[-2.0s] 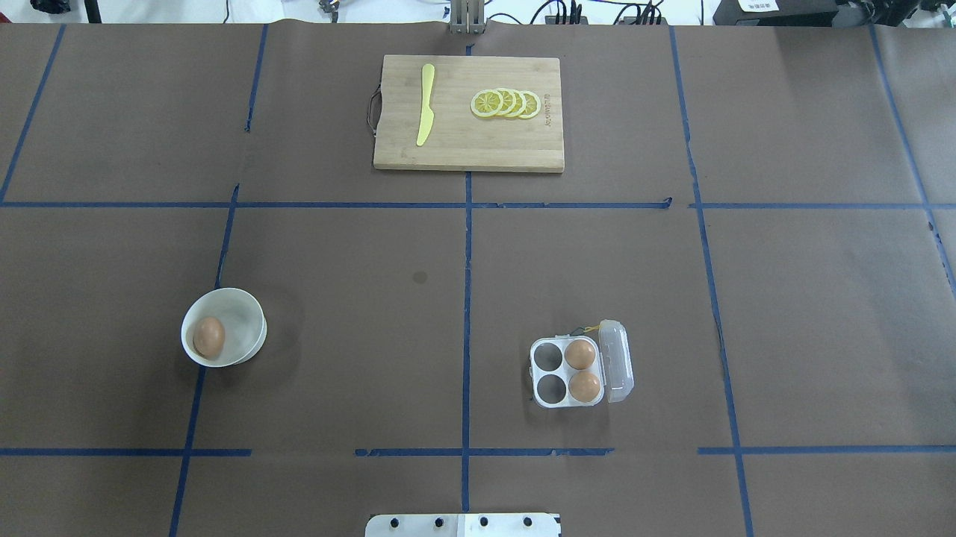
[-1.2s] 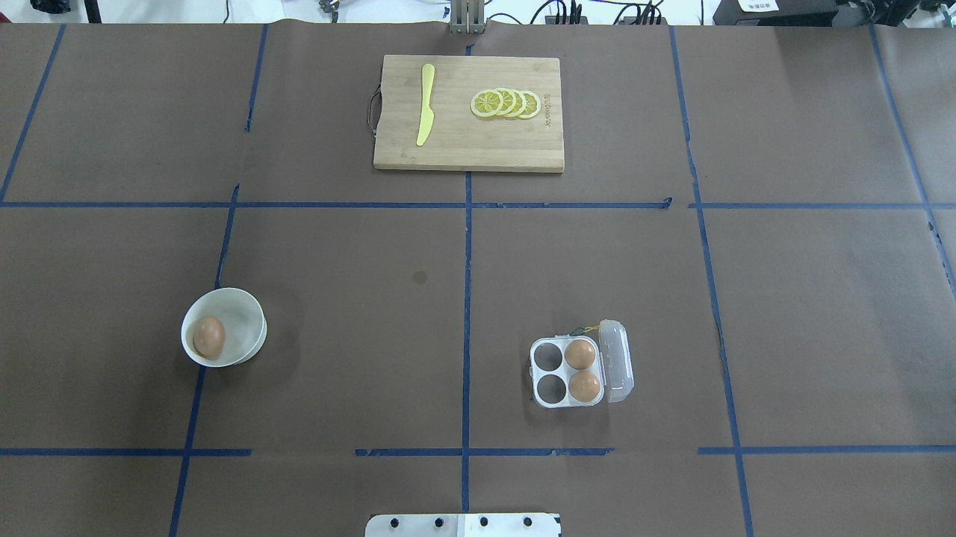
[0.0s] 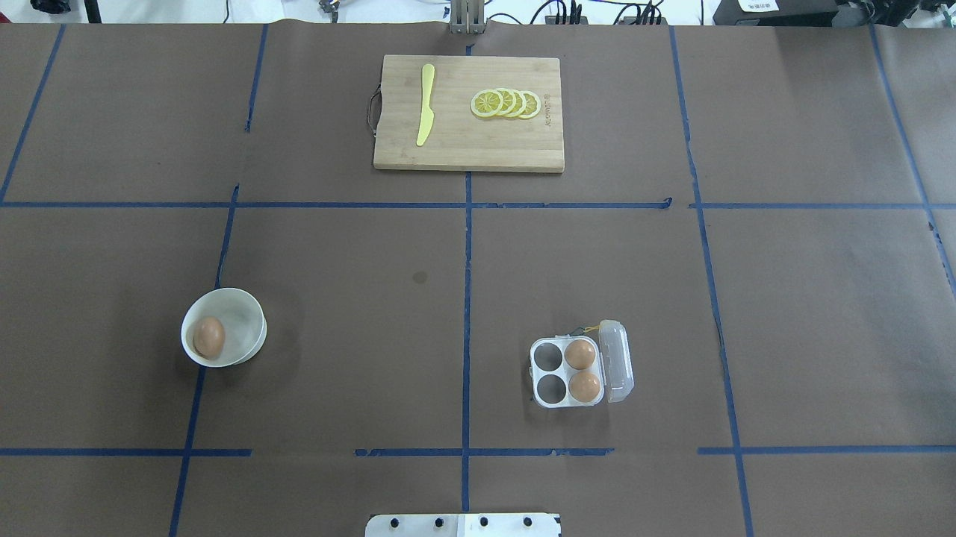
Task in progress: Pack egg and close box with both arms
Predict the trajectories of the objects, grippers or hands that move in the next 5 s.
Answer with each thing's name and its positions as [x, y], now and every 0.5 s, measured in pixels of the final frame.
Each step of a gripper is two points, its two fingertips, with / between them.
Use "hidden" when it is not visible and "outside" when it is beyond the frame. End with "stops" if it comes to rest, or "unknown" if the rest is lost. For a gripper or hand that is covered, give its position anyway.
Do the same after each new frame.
brown egg: [209, 336] [209, 336] [209, 336] [209, 336] [209, 336] [209, 336] [209, 336] [211, 339] [213, 339] [220, 338] [220, 316]
robot's left gripper: outside outside [78, 181]/[122, 192] [169, 254]/[211, 250] [169, 292]/[215, 287] [177, 312]/[222, 308] [184, 325]/[230, 322] [191, 330]/[236, 328] [203, 330]/[247, 328] [214, 331]/[256, 330] [221, 323]/[250, 323]

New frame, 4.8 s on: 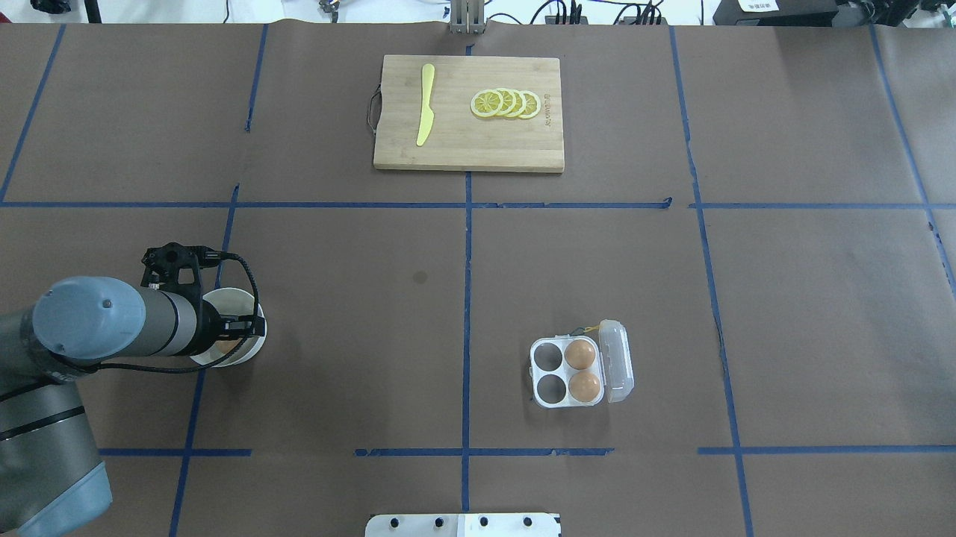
brown egg: [223, 336] [217, 292] [281, 227] [361, 245] [444, 282] [518, 316] [544, 330] [555, 345] [549, 355] stops
robot's left gripper: [219, 330]/[254, 328] [211, 293]/[239, 296] [267, 218]/[293, 230] [360, 177]/[383, 198] [430, 252]/[448, 277] [518, 302]/[534, 329] [549, 317]/[565, 344] [556, 328]/[571, 356] [548, 321]/[575, 368] [535, 295]/[567, 347] [430, 223]/[468, 266]

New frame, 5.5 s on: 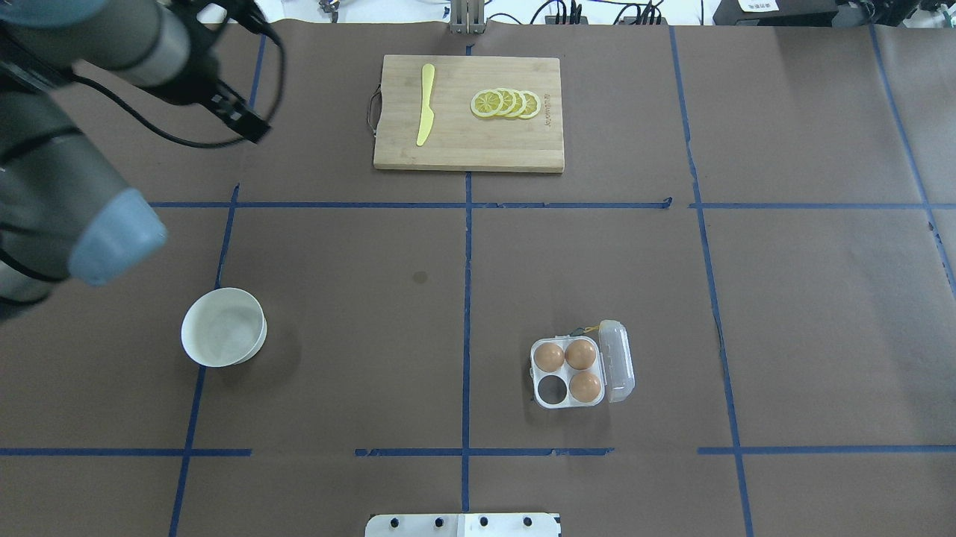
robot's left gripper: [216, 88]/[265, 134] outside outside outside outside outside outside outside outside outside outside
robot's right gripper: outside outside outside outside [869, 251]/[892, 247] [760, 301]/[761, 301] [652, 330]/[652, 330] [561, 341]/[561, 341] [573, 324]/[580, 326] [696, 268]/[706, 269] [888, 238]/[899, 236]

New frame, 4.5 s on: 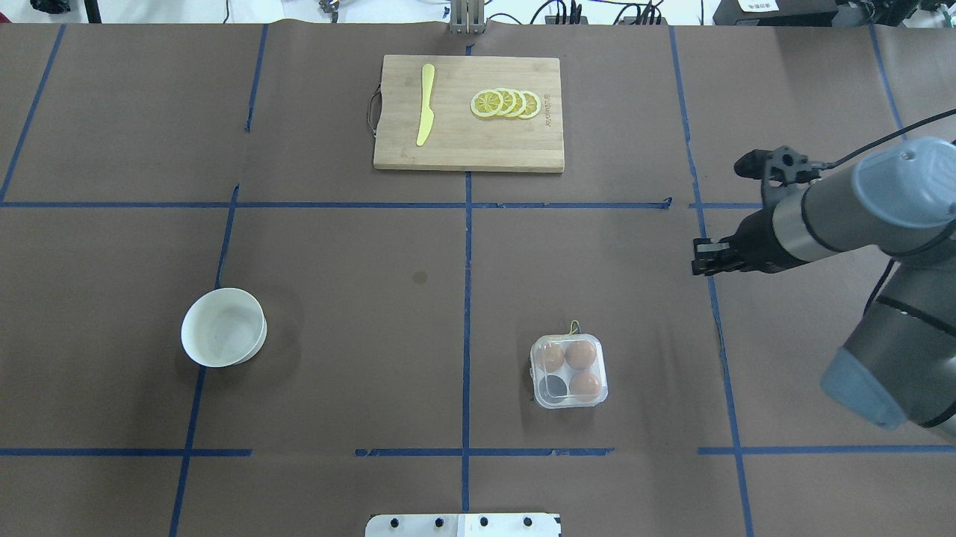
robot's right gripper: [696, 268]/[706, 269] [888, 238]/[899, 236] outside outside outside outside outside stops

